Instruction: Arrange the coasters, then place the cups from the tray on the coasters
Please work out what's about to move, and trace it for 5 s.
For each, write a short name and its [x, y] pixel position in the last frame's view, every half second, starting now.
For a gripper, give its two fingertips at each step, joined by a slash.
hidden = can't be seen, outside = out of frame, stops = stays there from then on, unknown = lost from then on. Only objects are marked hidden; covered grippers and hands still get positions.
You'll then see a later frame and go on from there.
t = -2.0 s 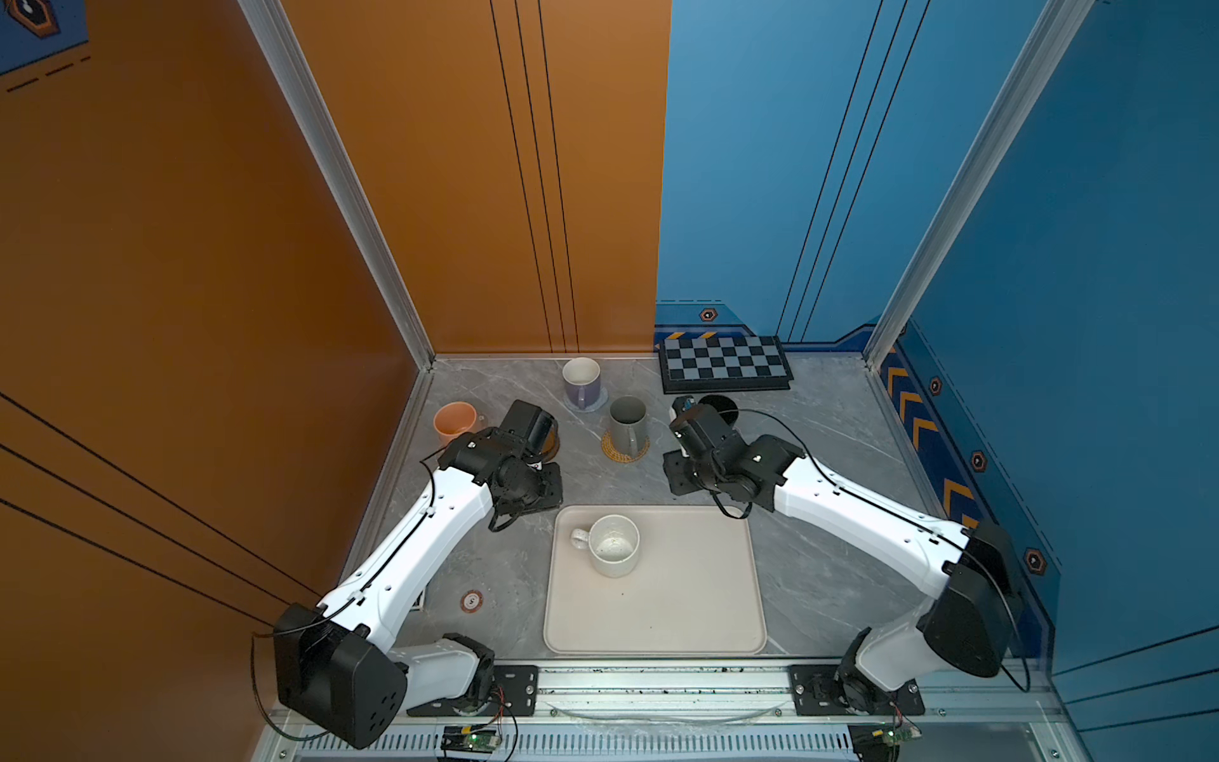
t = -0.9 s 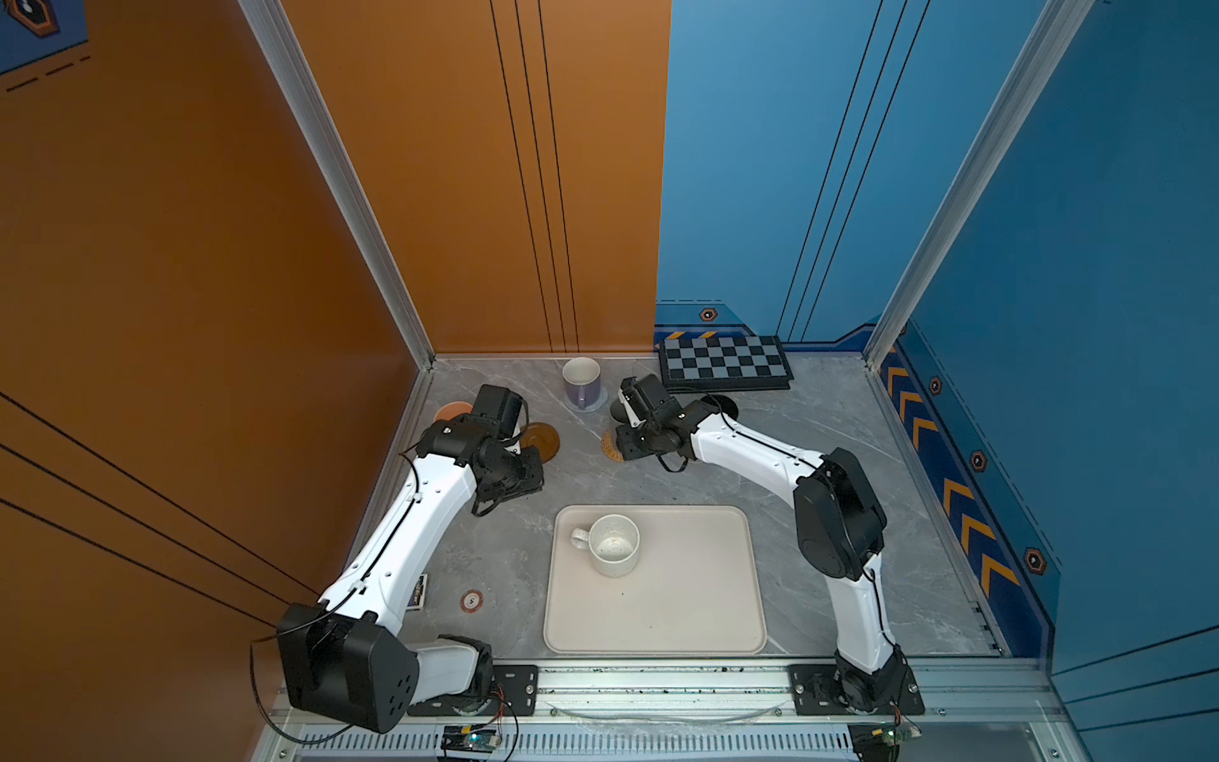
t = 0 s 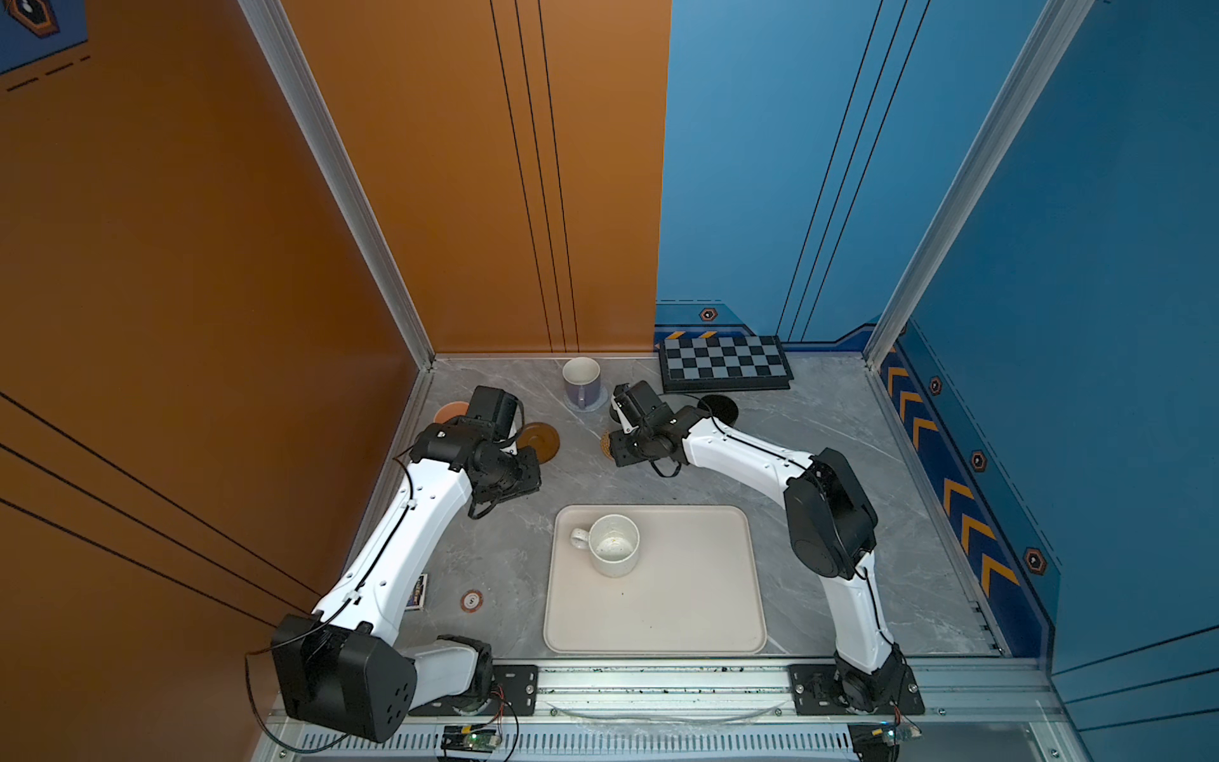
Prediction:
robot's left gripper: [519, 488]/[538, 483] [513, 501]/[532, 497] [546, 522]/[567, 530] [560, 539]/[580, 553] [551, 529]/[569, 545] [541, 501]/[561, 509] [562, 521]/[581, 527] [577, 560]/[598, 565] [573, 581]/[595, 591] [580, 576]/[604, 594] [597, 576]/[614, 590]
robot's right gripper: [611, 451]/[630, 445] [634, 440]/[655, 434] [724, 450]/[751, 445] [761, 469]/[791, 467] [763, 478]/[792, 476] [759, 483]/[787, 482] [756, 484]/[785, 483] [753, 487]/[781, 486] stops

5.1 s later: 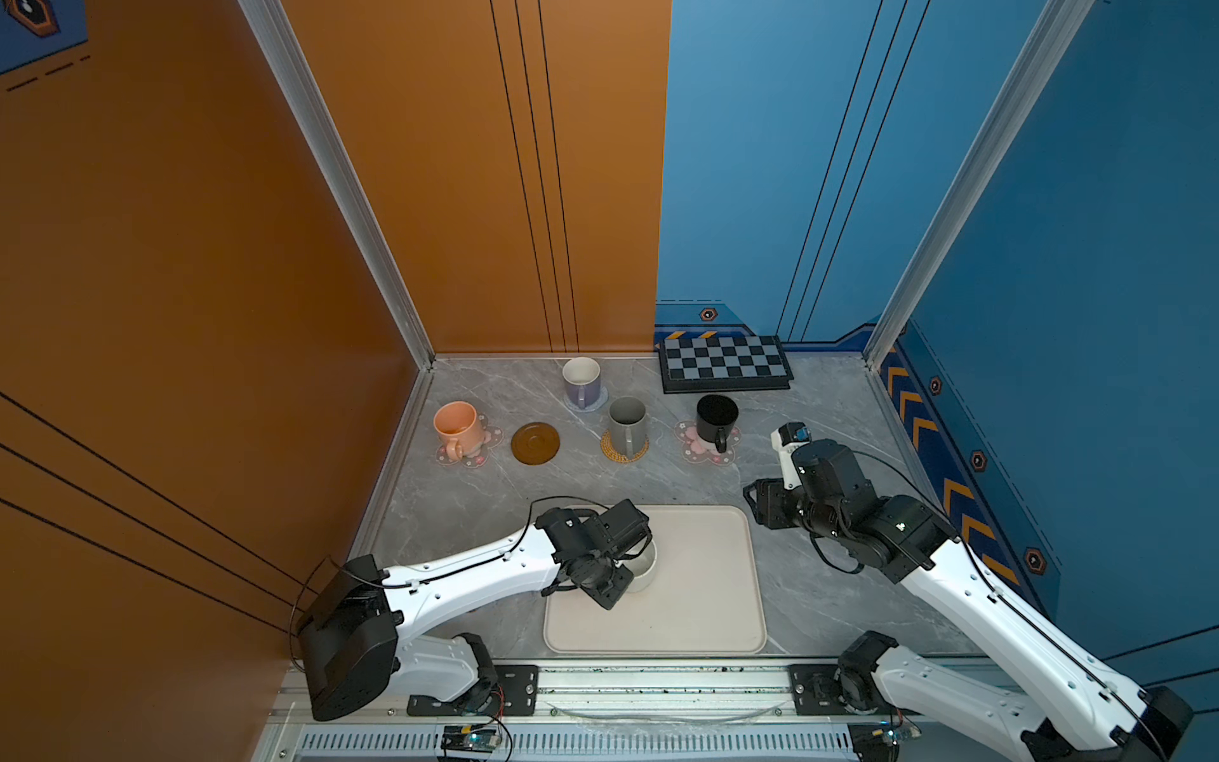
white mug: [630, 556] [632, 549] [594, 498] [556, 451] [533, 431] stops
robot's left gripper: [602, 577]/[617, 590] [608, 581]/[614, 587] [585, 517]/[593, 519] [543, 480]/[551, 481] [522, 457]/[531, 457] [524, 448]/[532, 448] [532, 449]/[539, 449] [530, 446]/[537, 447] [525, 446]/[532, 446] [526, 452]/[533, 452] [523, 456]/[535, 456]
robot's right gripper: [745, 492]/[773, 491] [746, 492]/[774, 490] [755, 482]/[784, 481] [767, 468]/[796, 469] [769, 443]/[800, 445] [761, 429]/[791, 432] [751, 427]/[780, 430] [747, 428]/[775, 431] [739, 425]/[766, 428] stops

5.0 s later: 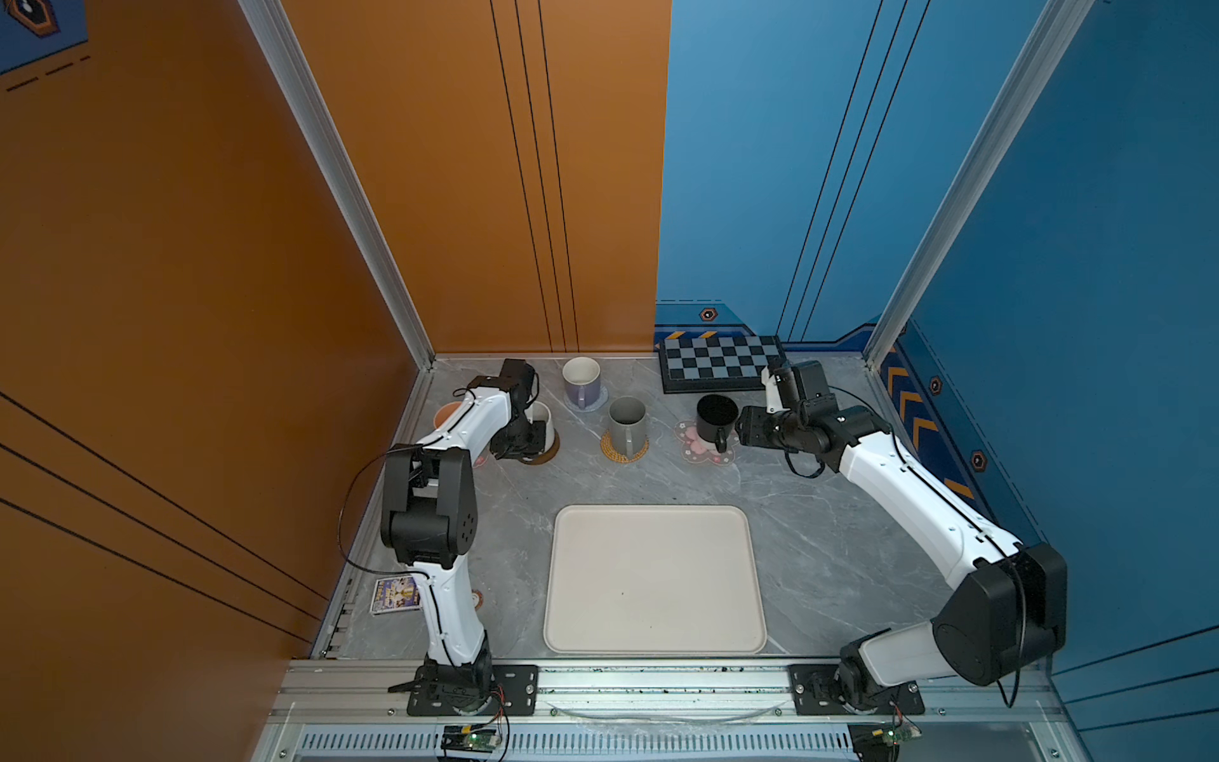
robot's left gripper: [522, 456]/[535, 456] [512, 448]/[530, 447] [479, 443]/[500, 442] [449, 479]/[474, 472] [454, 491]/[488, 483] [465, 473]/[499, 468] [479, 465]/[513, 463] stops
robot's right gripper: [736, 426]/[764, 428] [741, 426]/[769, 429] [795, 415]/[828, 421] [802, 455]/[833, 462] [800, 466]/[837, 472] [798, 457]/[836, 462] stops

